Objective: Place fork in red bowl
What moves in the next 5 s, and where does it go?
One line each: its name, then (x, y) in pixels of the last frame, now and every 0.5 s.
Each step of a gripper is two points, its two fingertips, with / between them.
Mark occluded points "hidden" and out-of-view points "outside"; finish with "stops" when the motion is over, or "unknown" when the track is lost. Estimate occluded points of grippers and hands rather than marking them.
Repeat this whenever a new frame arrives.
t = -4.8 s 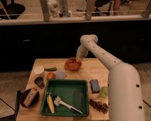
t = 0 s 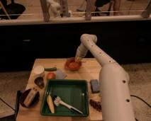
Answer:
robot's right gripper: (76, 62)/(76, 62) (76, 62)/(76, 62) (76, 65)/(75, 59) (77, 67)/(75, 57) (77, 67)/(75, 57) (78, 68)/(75, 57) stops

